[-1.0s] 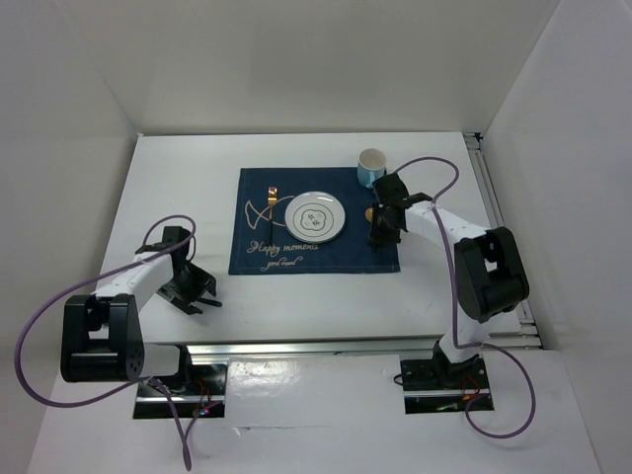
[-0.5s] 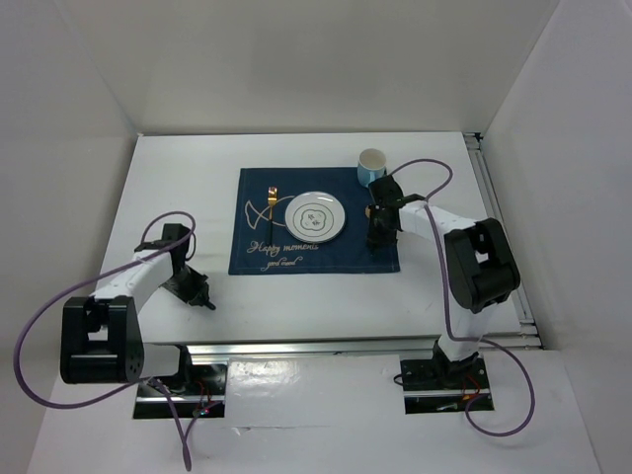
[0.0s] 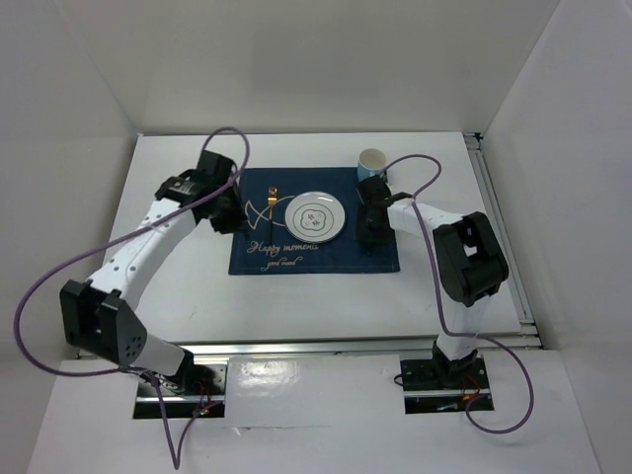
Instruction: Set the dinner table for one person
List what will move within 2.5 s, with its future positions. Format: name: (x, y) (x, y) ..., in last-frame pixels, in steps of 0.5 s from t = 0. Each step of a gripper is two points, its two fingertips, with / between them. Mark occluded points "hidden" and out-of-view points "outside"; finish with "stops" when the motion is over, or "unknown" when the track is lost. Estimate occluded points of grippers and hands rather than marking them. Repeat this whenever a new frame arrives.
gold knife with dark handle: (235, 207) (330, 207) (356, 224) stops
robot's left gripper: (243, 229)/(247, 227) (333, 226)/(337, 225) (354, 242)/(358, 242) (353, 244)/(366, 241) (354, 232)/(369, 230) (323, 184)/(345, 188)
robot's right gripper: (360, 241)/(379, 243) (399, 222)/(421, 231) (411, 233)/(433, 244) (411, 236)/(433, 247) (409, 231)/(439, 246) (418, 221)/(449, 237)

